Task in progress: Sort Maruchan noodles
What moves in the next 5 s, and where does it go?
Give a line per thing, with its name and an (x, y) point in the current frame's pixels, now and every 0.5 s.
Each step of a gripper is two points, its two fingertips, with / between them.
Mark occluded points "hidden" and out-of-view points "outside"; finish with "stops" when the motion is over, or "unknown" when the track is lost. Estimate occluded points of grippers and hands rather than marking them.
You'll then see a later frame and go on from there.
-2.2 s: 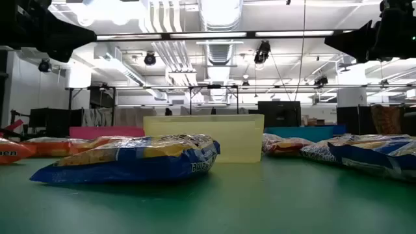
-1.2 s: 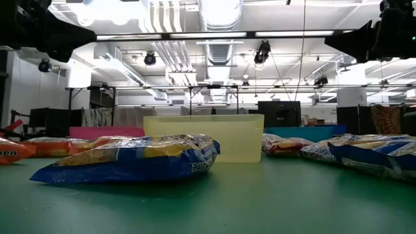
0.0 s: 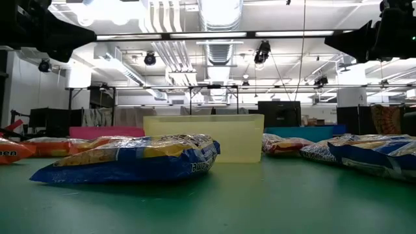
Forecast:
robot's left gripper: (96, 37)/(94, 36) (96, 37)/(94, 36) (96, 37)/(94, 36) (96, 37)/(94, 36) (93, 6)/(91, 3) outside outside (180, 11)/(180, 10) (196, 43)/(196, 42) (196, 37)/(196, 37) (194, 38)/(195, 38)
robot's right gripper: (321, 51)/(321, 52) (321, 51)/(321, 52) (321, 52)/(321, 52) (321, 51)/(321, 52) (321, 50)/(321, 51) (321, 47)/(321, 49) (313, 24)/(313, 25) (292, 44)/(292, 46) (337, 96)/(338, 97) (371, 110)/(374, 112) (359, 111)/(360, 114)

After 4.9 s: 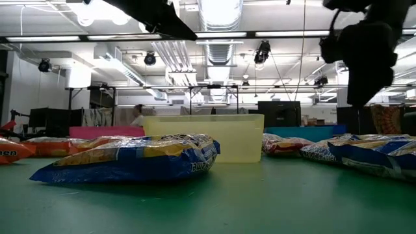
orange noodle packet: (366, 145) (366, 145) (366, 145) (367, 142) (341, 117) (290, 67) (249, 43) (212, 46) (192, 86) (185, 101) (182, 110)
robot's left gripper: (194, 38)/(195, 38) (183, 41)/(184, 41) (175, 40)/(175, 40) (175, 40)/(175, 40) (175, 40)/(176, 40) (175, 40)/(176, 40) (158, 51)/(158, 51) (122, 83)/(119, 82) (132, 101)/(131, 101) (134, 116)/(132, 117) (144, 130)/(142, 131)
robot's right gripper: (352, 105)/(356, 110) (383, 130)/(375, 125) (366, 145)/(360, 138) (362, 146)/(362, 145) (335, 104)/(335, 104) (288, 50)/(288, 51) (248, 34)/(248, 34) (212, 46)/(212, 46) (199, 79)/(199, 79) (190, 90)/(191, 90) (188, 103)/(189, 104)

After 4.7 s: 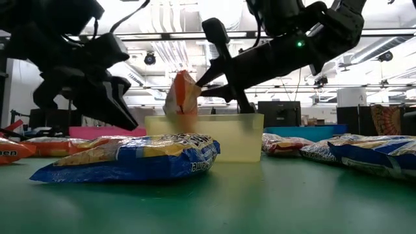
orange noodle packet: (183, 107) (182, 112) (183, 116) (181, 118) (181, 119) (181, 119) (174, 121) (173, 123) (174, 125) stops
robot's left gripper: (136, 127)/(134, 128) (146, 132)/(144, 133) (143, 129)/(141, 130) (145, 108)/(144, 109) (143, 117)/(142, 118) (139, 124)/(138, 125) (143, 127)/(141, 128) (149, 118)/(148, 119) (156, 105)/(155, 106) (155, 72)/(154, 72) (161, 20)/(161, 20)
robot's right gripper: (189, 96)/(190, 96) (186, 100)/(186, 100) (187, 103)/(188, 105) (183, 91)/(193, 106) (215, 84)/(220, 89) (208, 108)/(208, 108) (196, 130)/(196, 130) (185, 128)/(185, 128) (186, 124)/(186, 124) (227, 102)/(227, 102) (283, 96)/(283, 96)

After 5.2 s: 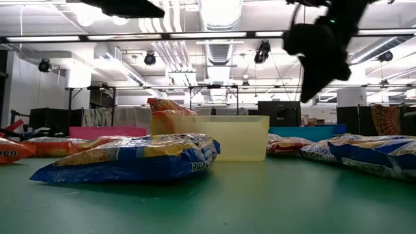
blue noodle packet: (352, 151) (352, 151) (352, 151) (351, 150) (349, 148) (346, 146) (343, 138) (330, 110) (311, 60) (279, 29) (227, 27)
robot's left gripper: (163, 14)/(163, 14) (168, 25)/(167, 26) (165, 36)/(165, 37) (165, 37)/(165, 37) (165, 37)/(165, 37) (166, 35)/(166, 36) (171, 18)/(171, 17) outside outside outside outside
robot's right gripper: (304, 102)/(304, 102) (326, 97)/(332, 102) (357, 92)/(385, 114) (359, 131)/(383, 150) (343, 141)/(361, 160) (346, 151)/(353, 157) (336, 137)/(336, 137) (310, 73)/(310, 74) (309, 50)/(309, 50) (279, 14)/(279, 14) (225, 11)/(225, 11)

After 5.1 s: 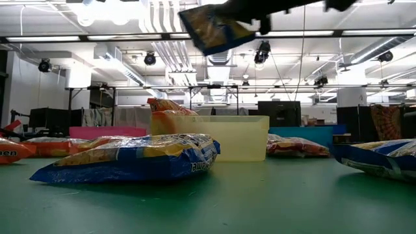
blue noodle packet: (214, 29) (163, 55) (140, 83) (127, 97) (131, 106) (137, 112) (134, 119) stops
robot's left gripper: outside outside outside outside outside outside outside outside (114, 17)/(115, 16) (135, 19)/(137, 18) (143, 63)/(144, 63)
robot's right gripper: (215, 14)/(215, 14) (166, 39)/(166, 39) (144, 66)/(144, 66) (131, 77)/(131, 77) (138, 81)/(138, 81) (141, 91)/(142, 91) (133, 95)/(138, 95) (135, 87)/(139, 87) (166, 41)/(167, 41) (216, 38)/(216, 38) (240, 38)/(240, 38)

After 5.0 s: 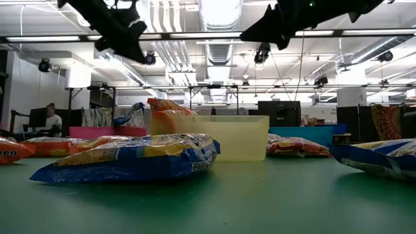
robot's left gripper: (143, 63)/(144, 63) (109, 105)/(111, 106) (123, 124)/(125, 125) (131, 99)/(132, 99) (167, 65)/(167, 64) (175, 49)/(175, 48) (176, 48)/(176, 47) (178, 45)/(178, 44) (179, 45)/(179, 44) (179, 44)/(179, 43) (181, 42)/(181, 41)
robot's right gripper: (240, 38)/(240, 38) (241, 45)/(241, 45) (242, 48)/(242, 48) (244, 52)/(244, 52) (271, 91)/(271, 91) (313, 119)/(313, 119) (296, 113)/(305, 117) (281, 105)/(301, 113) (291, 122)/(309, 128) (288, 134)/(304, 145) (281, 146)/(295, 156)

